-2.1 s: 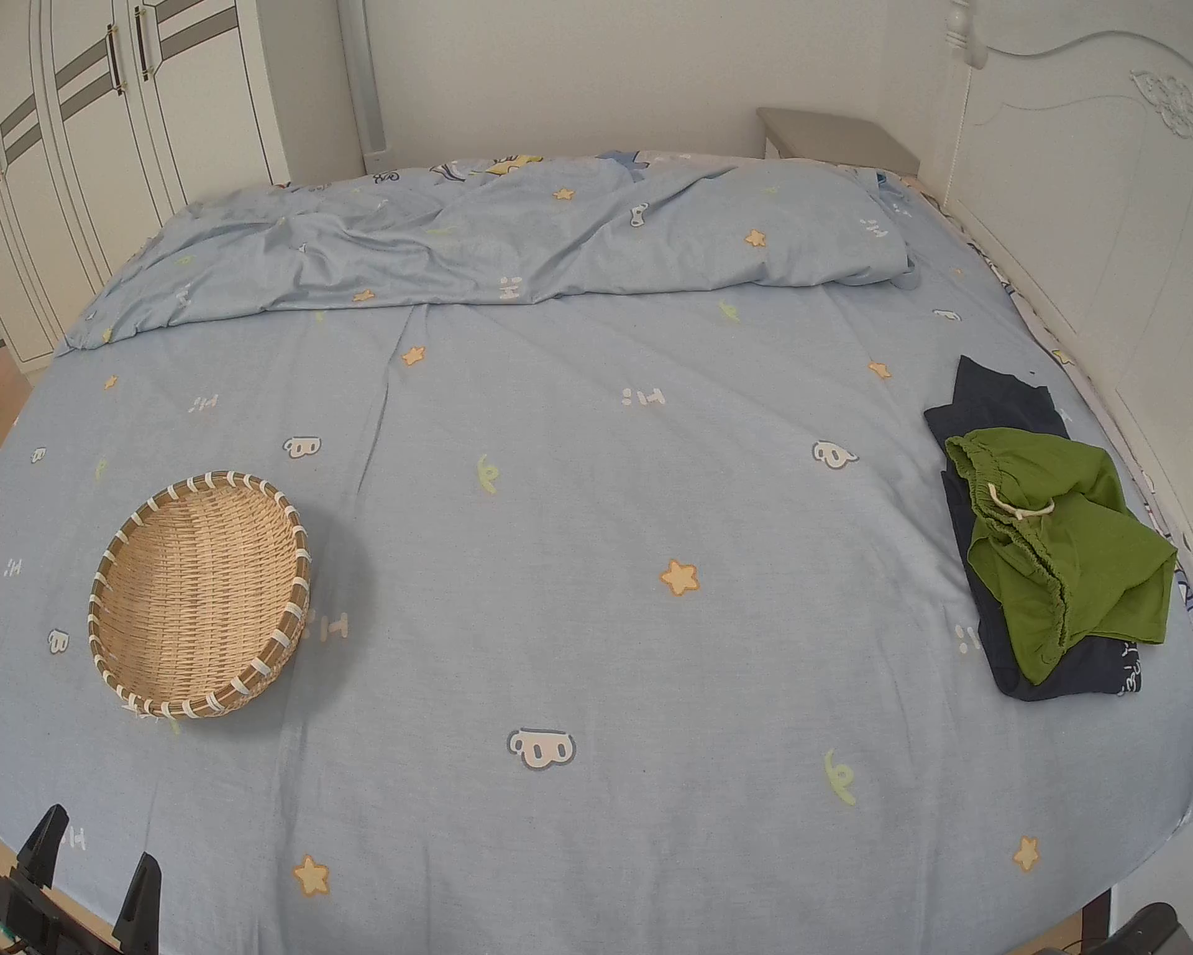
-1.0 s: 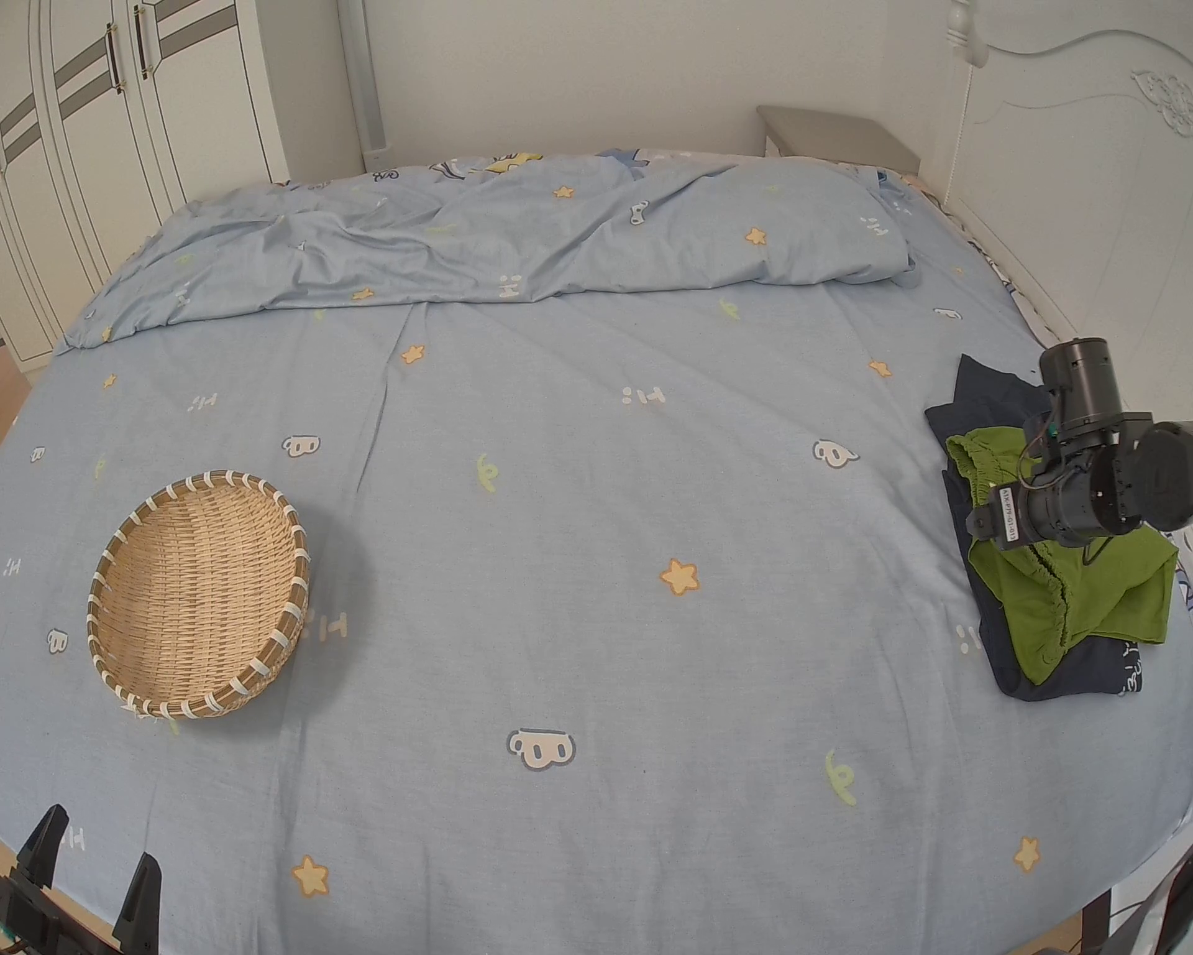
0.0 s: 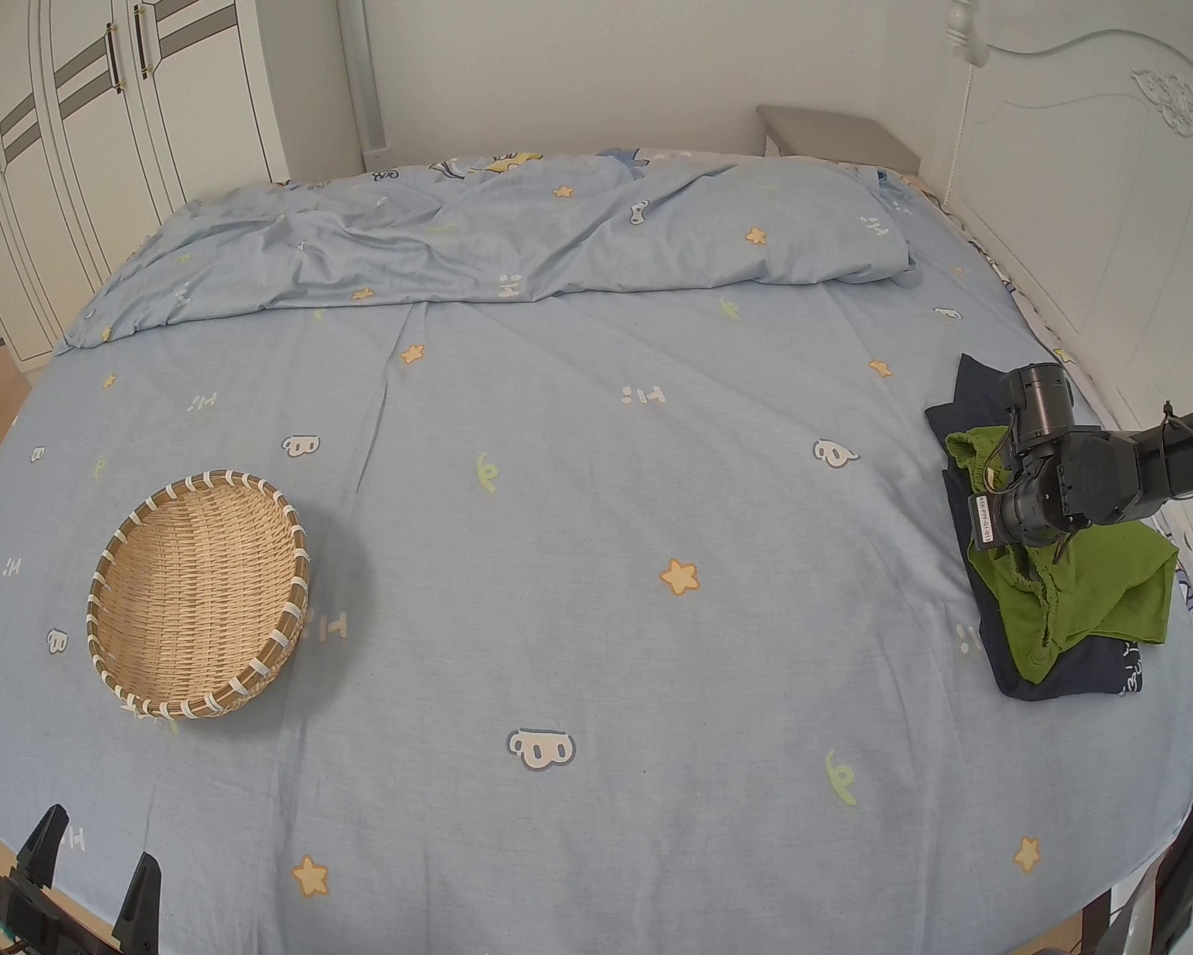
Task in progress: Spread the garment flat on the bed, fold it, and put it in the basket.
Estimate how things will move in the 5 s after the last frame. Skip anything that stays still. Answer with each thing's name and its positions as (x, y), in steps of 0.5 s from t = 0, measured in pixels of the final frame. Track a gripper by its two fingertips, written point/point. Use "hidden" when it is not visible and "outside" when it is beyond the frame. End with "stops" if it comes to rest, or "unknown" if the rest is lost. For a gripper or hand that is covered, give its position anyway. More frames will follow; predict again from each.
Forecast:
green shorts: (1061, 545) (1046, 539) (966, 562) (812, 625) (706, 695) (671, 730) stops
robot's left gripper: (58, 801)/(143, 851) (58, 801)/(143, 851) (58, 801)/(143, 851) (58, 801)/(143, 851) (58, 801)/(143, 851) (58, 802)/(144, 852) (2, 743)/(61, 812) (214, 753)/(255, 802) (341, 844)/(396, 874) (404, 897)/(462, 906) (428, 911)/(489, 915)
robot's right gripper: (992, 520)/(1001, 518) (981, 495)/(992, 492) (855, 484)/(868, 484) (573, 531)/(591, 533) (425, 561)/(447, 565) (344, 655)/(489, 658) (473, 595)/(617, 608) (780, 535)/(873, 566) (893, 548)/(959, 575) (913, 543)/(975, 571) (916, 536)/(977, 565)

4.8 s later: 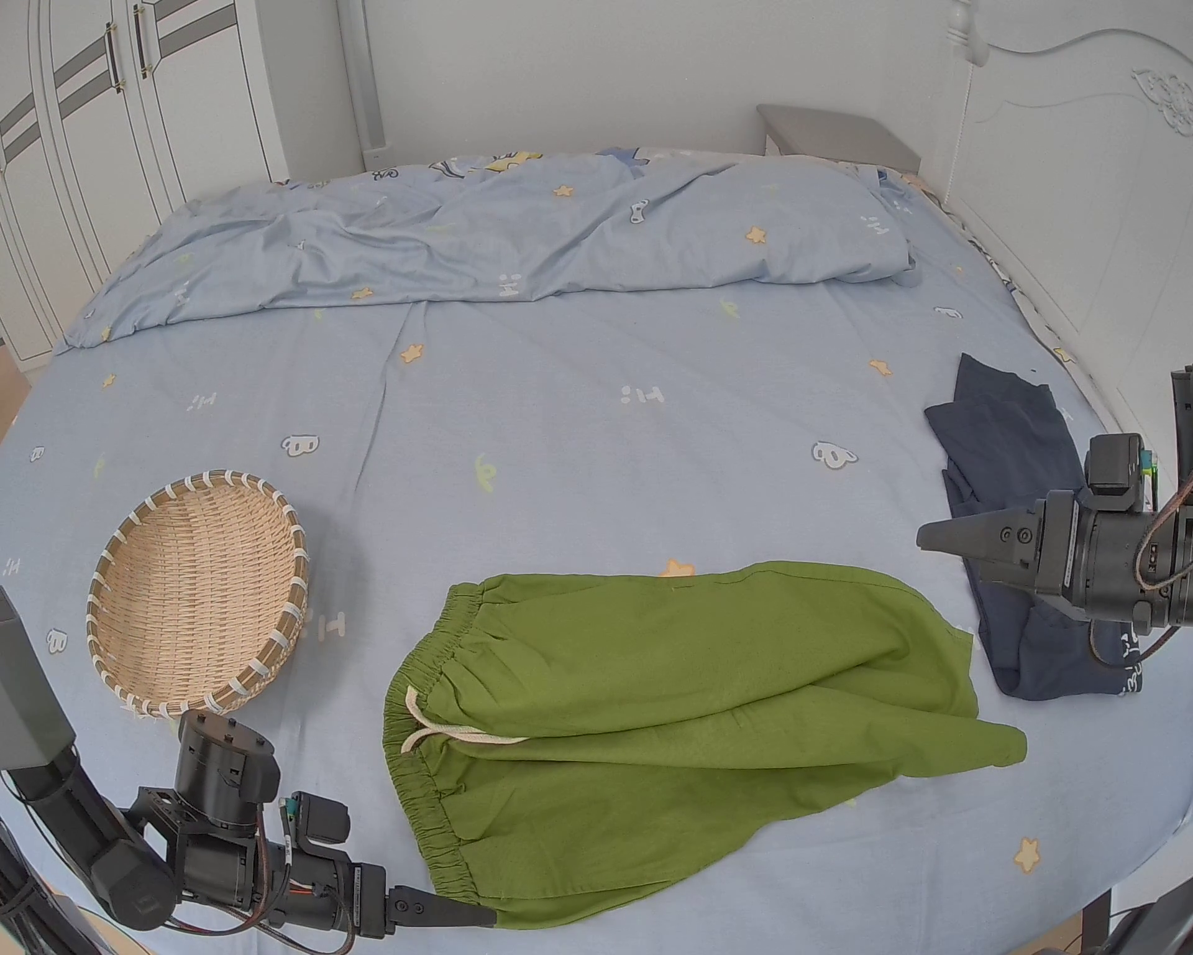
green shorts: (671, 727) (671, 727) (671, 727) (671, 727) (667, 746) (665, 750) (665, 751) (664, 752) (664, 752) (664, 754) (664, 766)
robot's left gripper: (426, 903)/(486, 910) (448, 896)/(507, 890) (474, 895)/(491, 892) (436, 880)/(441, 879) (355, 872)/(359, 870) (345, 860)/(350, 859) (345, 855)/(349, 853) (338, 847)/(343, 845) (338, 843)/(342, 841) (337, 844)/(342, 842) (338, 879)/(343, 878)
robot's right gripper: (916, 537)/(977, 566) (916, 534)/(976, 564) (918, 532)/(978, 562) (915, 543)/(976, 570) (935, 700)/(995, 698) (953, 853)/(1013, 838) (927, 863)/(989, 847) (904, 875)/(962, 864) (909, 870)/(958, 857) (928, 869)/(931, 868) (954, 872)/(957, 871)

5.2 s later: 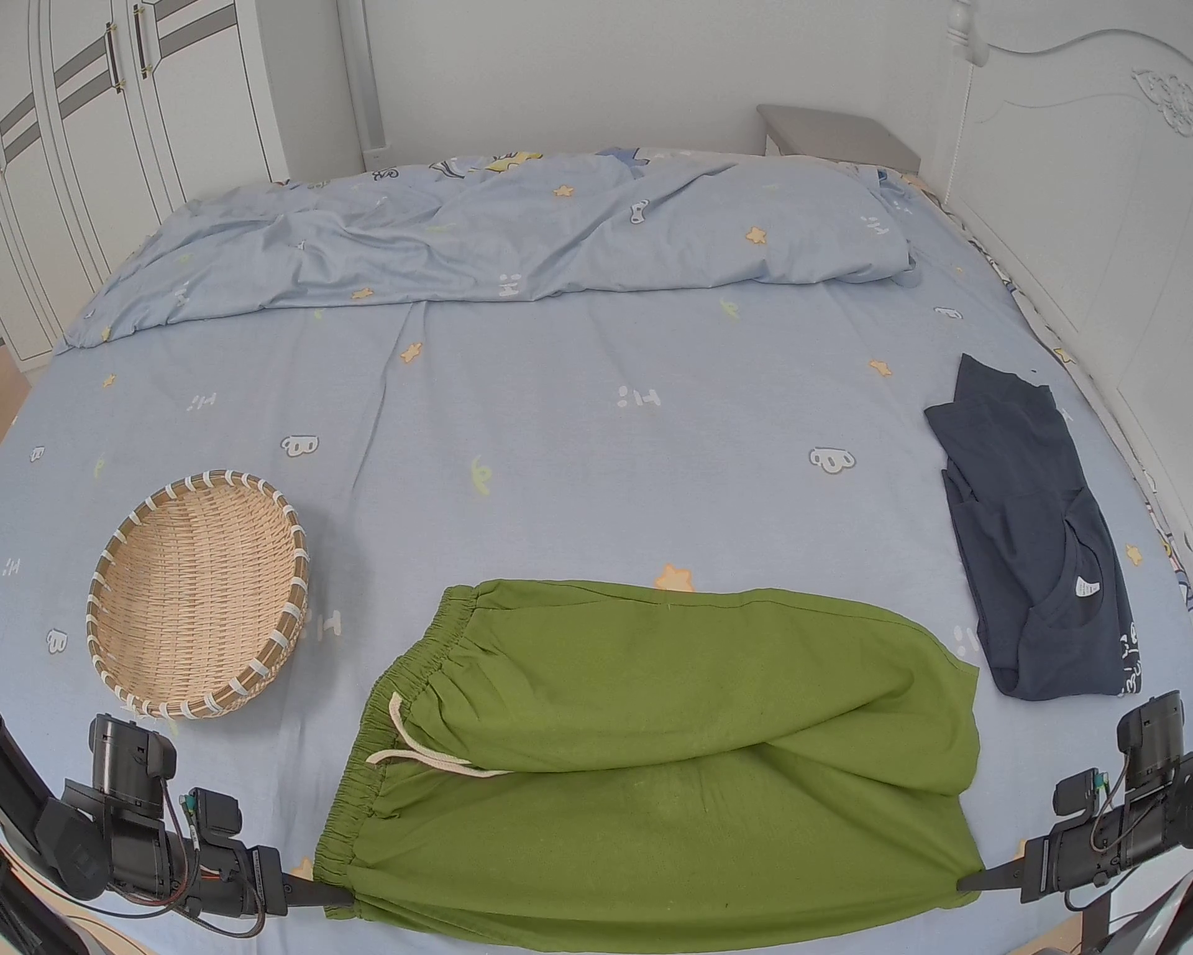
robot's left gripper: (337, 891)/(342, 890) (327, 900)/(349, 899) (299, 886)/(352, 879) (262, 877)/(312, 862) (271, 668)/(318, 633) (395, 548)/(454, 493) (431, 594)/(491, 548) (463, 608)/(484, 594) (456, 582)/(463, 577) (448, 567)/(454, 562) (446, 566)/(452, 560)
robot's right gripper: (956, 883)/(960, 883) (954, 898)/(964, 894) (936, 901)/(982, 882) (955, 883)/(1000, 856) (995, 753)/(1037, 731) (982, 617)/(1026, 608) (947, 641)/(995, 632) (949, 641)/(996, 633) (954, 646)/(1001, 641) (947, 672)/(994, 675) (924, 677)/(964, 687)

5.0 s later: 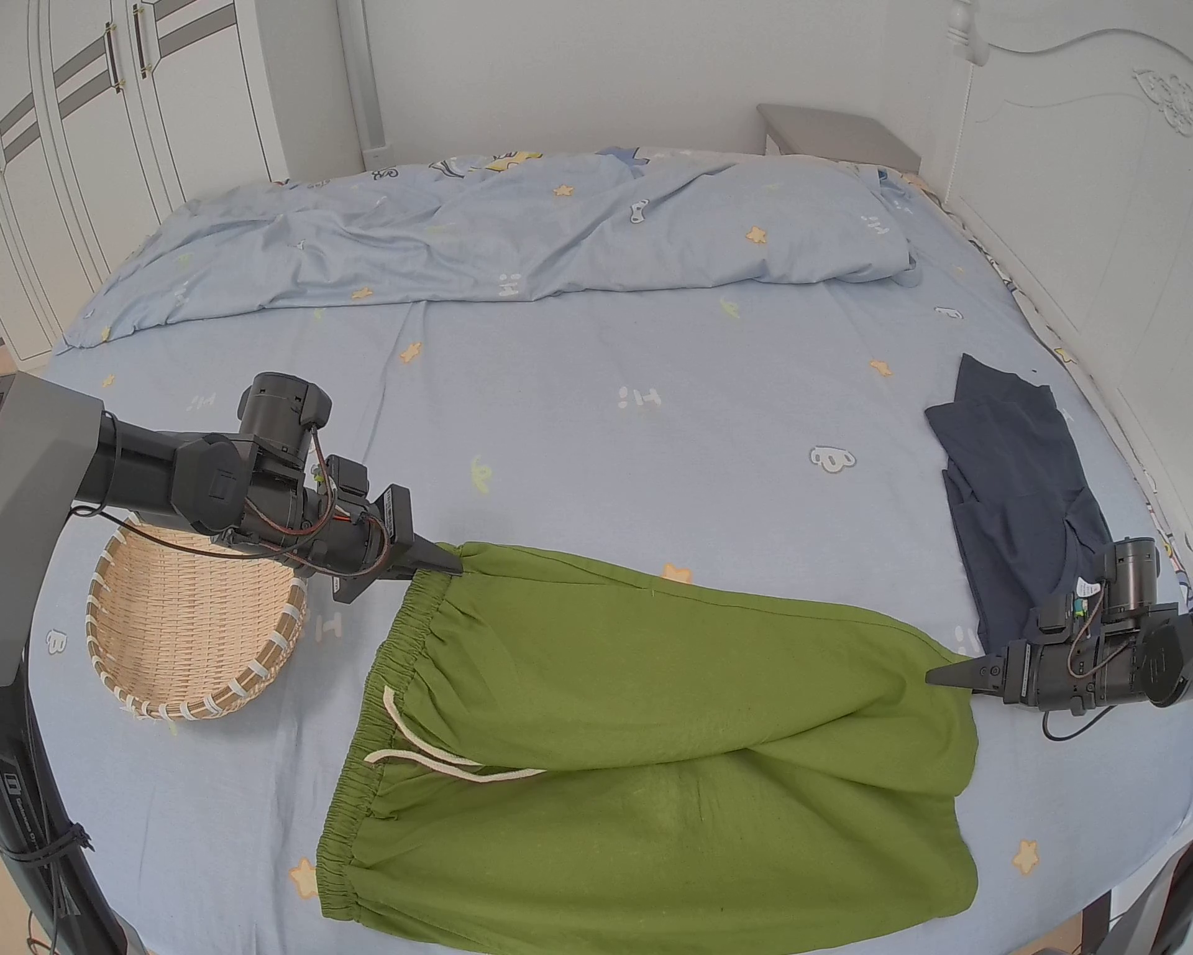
green shorts: (654, 765) (654, 765) (654, 765) (659, 739) (664, 714) (666, 691) (659, 675) (654, 664) (652, 672) stops
robot's left gripper: (446, 566)/(452, 560) (445, 565)/(452, 560) (446, 567)/(453, 562) (442, 564)/(449, 558) (417, 529)/(423, 524) (388, 488)/(394, 483) (372, 460)/(377, 455) (368, 457)/(373, 452) (359, 487)/(405, 446) (352, 497)/(403, 451) (331, 682)/(384, 640)
robot's right gripper: (924, 677)/(964, 687) (921, 644)/(955, 663) (938, 660)/(949, 667) (950, 654)/(952, 656) (944, 538)/(946, 540) (930, 417)/(932, 419) (902, 394)/(906, 396) (867, 396)/(871, 397) (825, 418)/(878, 433) (853, 445)/(912, 471) (895, 574)/(955, 598)

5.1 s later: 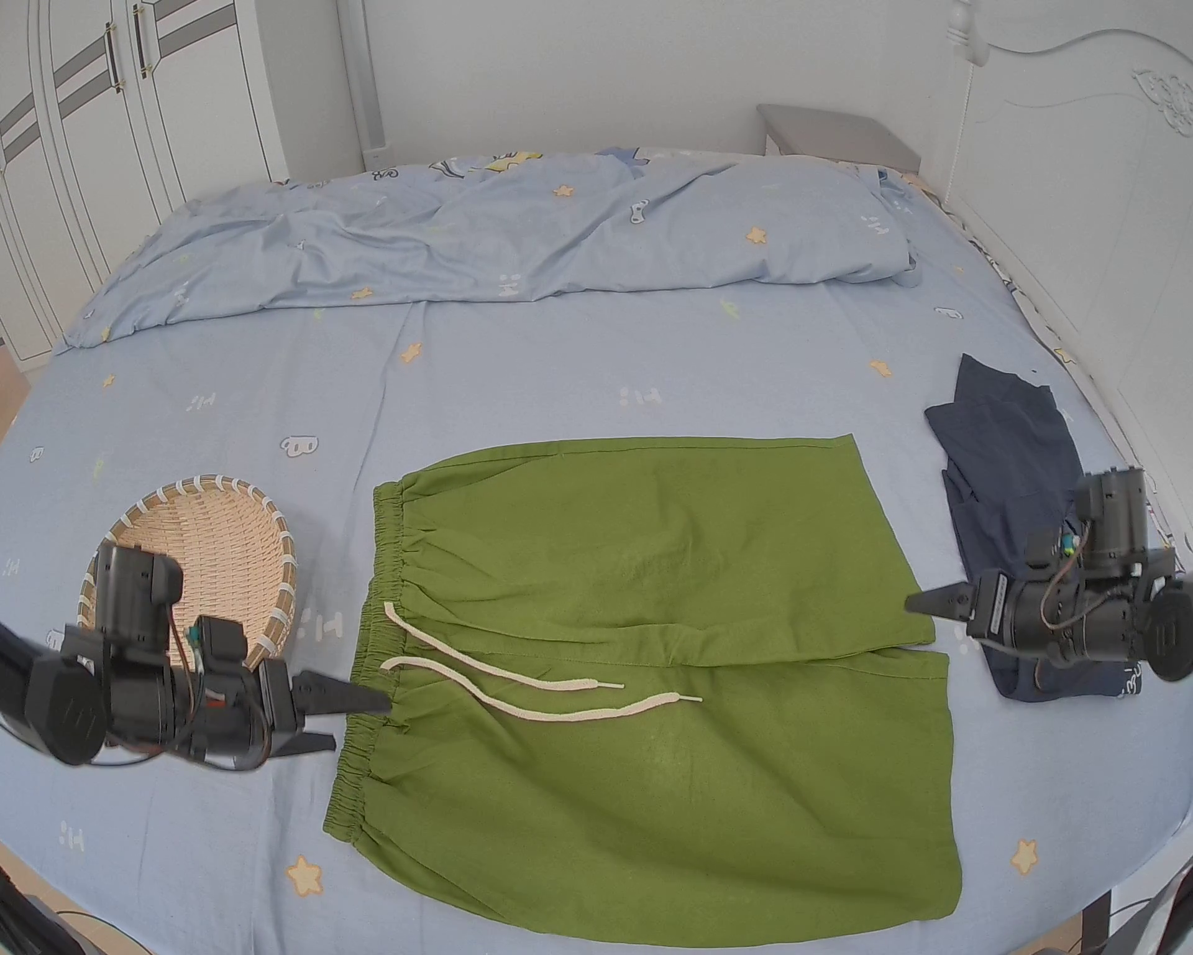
robot's left gripper: (329, 728)/(381, 691) (318, 853)/(368, 850) (312, 857)/(364, 856) (329, 826)/(375, 824) (355, 839)/(360, 838) (336, 848)/(339, 847) (322, 839)/(325, 839) stops
robot's right gripper: (901, 603)/(961, 625) (925, 678)/(982, 687) (925, 685)/(981, 691) (925, 685)/(982, 691) (925, 685)/(982, 691) (924, 773)/(983, 765) (912, 901)/(968, 869) (900, 928)/(955, 898) (883, 935)/(934, 907) (875, 934)/(924, 908) (917, 922)/(920, 920)

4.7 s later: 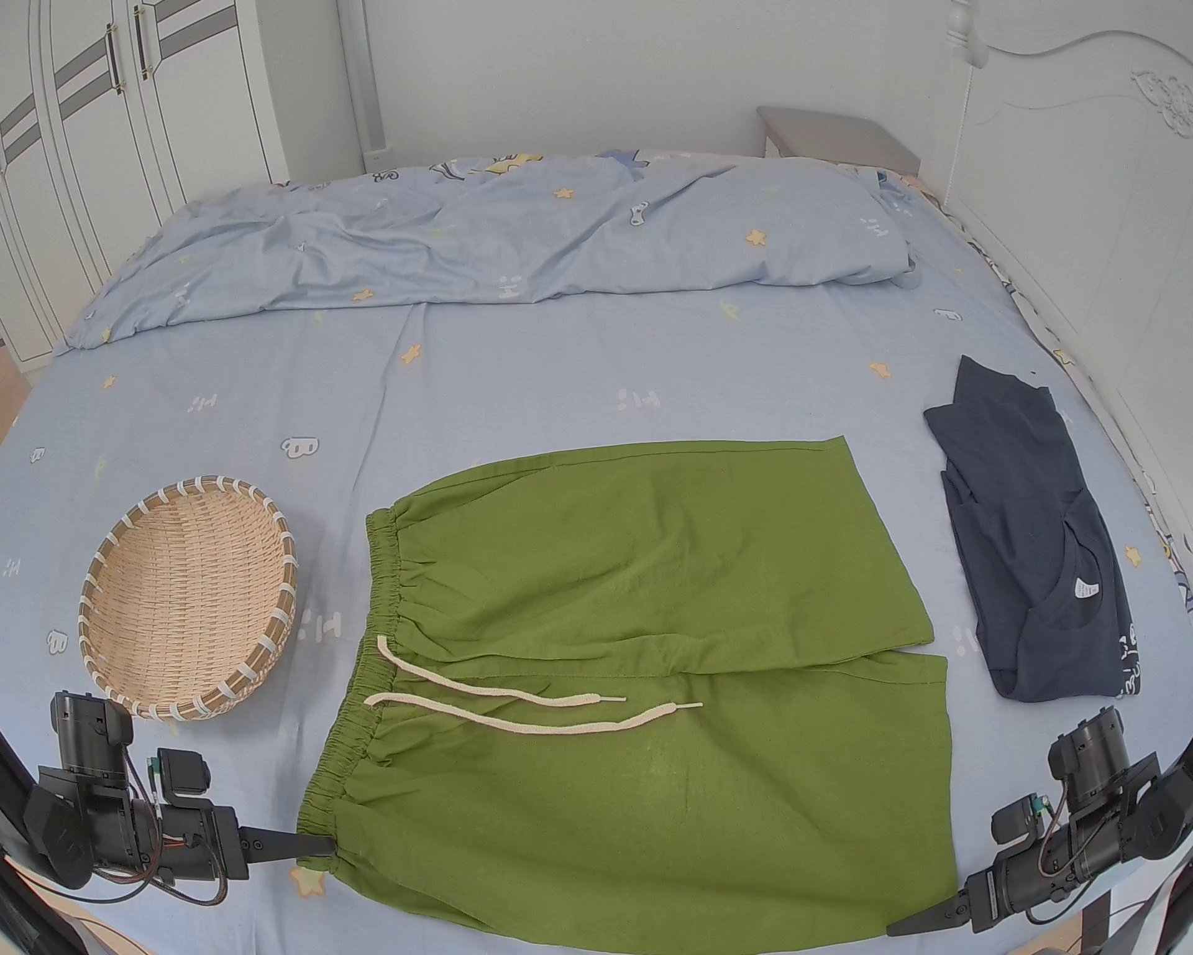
green shorts: (645, 692) (647, 699) (649, 705) (651, 696) (656, 623) (659, 578) (657, 566) (654, 557) (654, 574) stops
robot's left gripper: (321, 837)/(324, 837) (318, 843)/(321, 843) (316, 878)/(320, 879) (303, 807)/(306, 804) (298, 620)/(301, 614) (319, 549)/(322, 543) (329, 533)/(333, 527) (332, 524)/(335, 518) (338, 545)/(351, 521) (342, 566)/(377, 506) (391, 521)/(427, 460)
robot's right gripper: (882, 932)/(923, 911) (925, 935)/(928, 933) (940, 942)/(944, 940) (975, 850)/(979, 848) (999, 598)/(1002, 598) (936, 439)/(940, 441) (892, 420)/(897, 422) (878, 398)/(881, 399) (867, 426)/(871, 428) (834, 432)/(884, 452) (840, 479)/(889, 497)

